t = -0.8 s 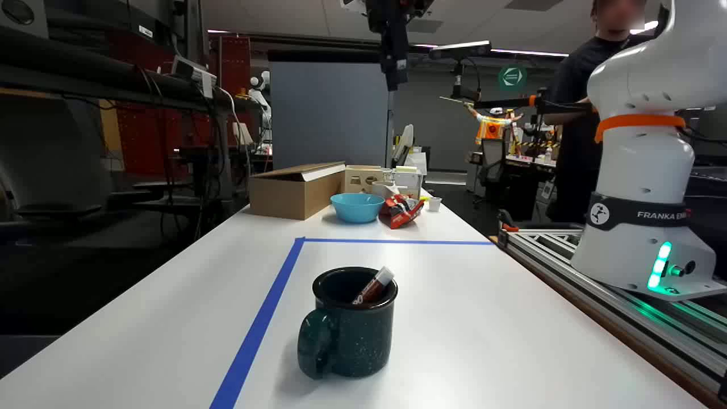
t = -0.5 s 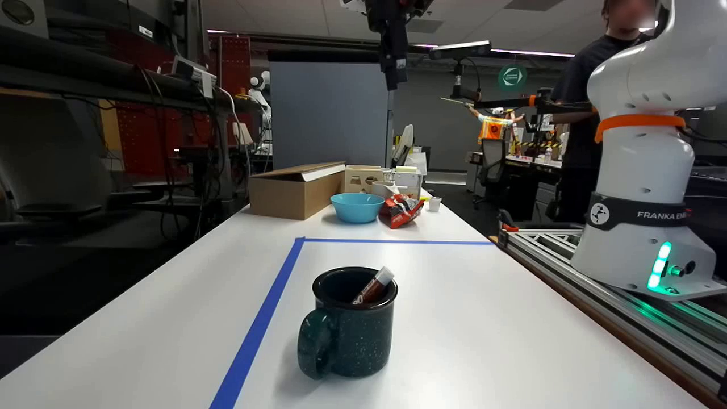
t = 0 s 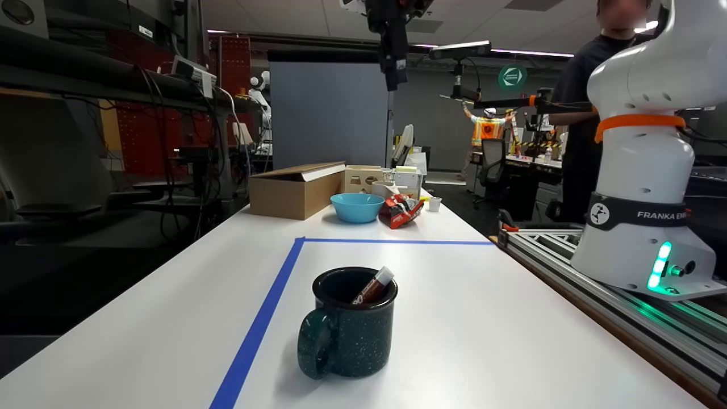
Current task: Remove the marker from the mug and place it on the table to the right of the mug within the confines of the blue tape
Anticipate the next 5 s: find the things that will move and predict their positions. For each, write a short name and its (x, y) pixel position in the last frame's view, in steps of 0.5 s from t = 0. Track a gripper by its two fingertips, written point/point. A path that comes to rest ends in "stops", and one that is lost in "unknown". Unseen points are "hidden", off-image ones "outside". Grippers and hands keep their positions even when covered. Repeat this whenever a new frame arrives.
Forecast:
gripper: (393, 91)/(402, 85) (376, 104)/(387, 98) (339, 118)/(351, 110) (319, 135)/(328, 131) (327, 168)/(334, 175) (338, 198)/(347, 214) (351, 225)/(359, 238) (356, 243)/(363, 256) (358, 263)/(367, 280) (362, 278)/(371, 293) (361, 287)/(367, 297)

